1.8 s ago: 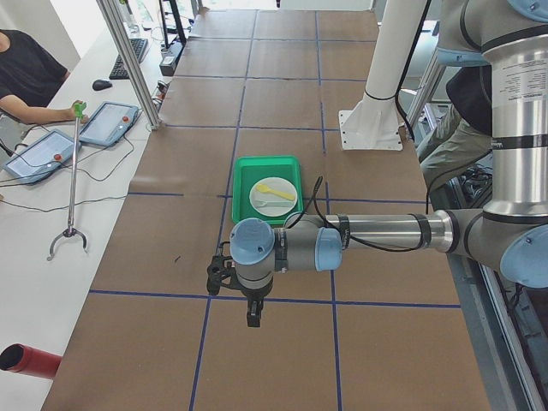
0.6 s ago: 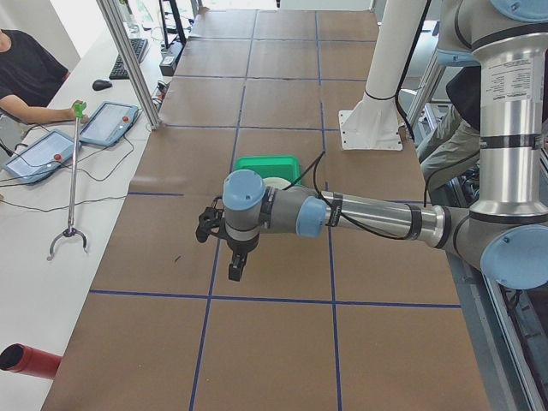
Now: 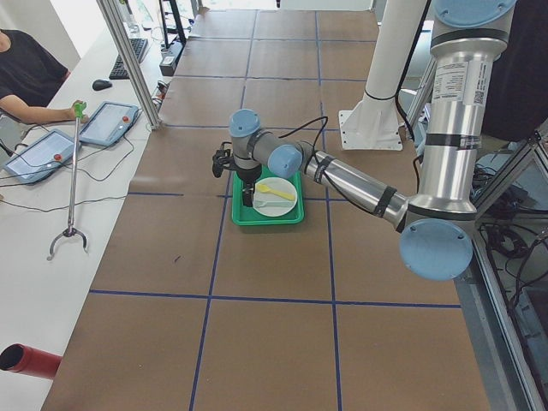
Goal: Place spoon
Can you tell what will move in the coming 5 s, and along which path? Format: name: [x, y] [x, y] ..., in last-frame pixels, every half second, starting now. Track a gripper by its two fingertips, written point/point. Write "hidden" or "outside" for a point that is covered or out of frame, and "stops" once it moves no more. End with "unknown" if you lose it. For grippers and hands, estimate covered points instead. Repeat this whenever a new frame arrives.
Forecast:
yellow plastic spoon: [274, 192] [274, 192] [274, 192] [274, 192] [274, 192] [274, 192] [274, 192] [273, 192] [270, 185] [266, 178] [265, 171]
robot's left gripper: [250, 208]/[253, 186] [262, 195]/[262, 176] [269, 197]/[269, 179] [275, 199]/[275, 182] [276, 199]/[276, 184] [276, 199]/[276, 186] [276, 198]/[276, 187] [276, 195]/[276, 191] [275, 193]/[275, 189] [270, 184]/[270, 181] [264, 173]/[264, 170]

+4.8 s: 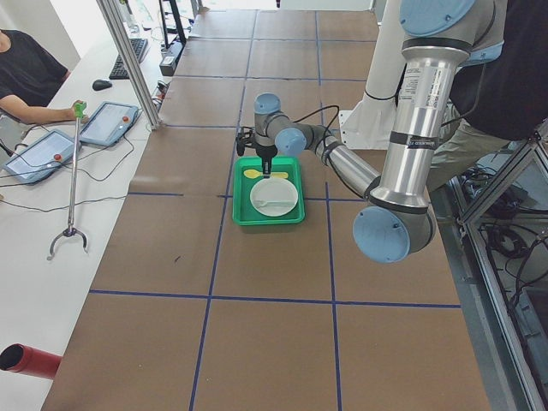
yellow plastic spoon: [265, 174] [266, 168] [267, 162] [268, 165] [269, 168] stops
robot's left gripper: [267, 178]/[267, 175] [263, 166]/[263, 163] [270, 165]/[270, 162] [272, 170]/[272, 167] [273, 170]/[272, 161] [263, 154]/[261, 137] [256, 145]/[255, 126] [240, 188]/[244, 167] [237, 270]/[245, 242] [256, 309]/[262, 278] [256, 314]/[262, 282]

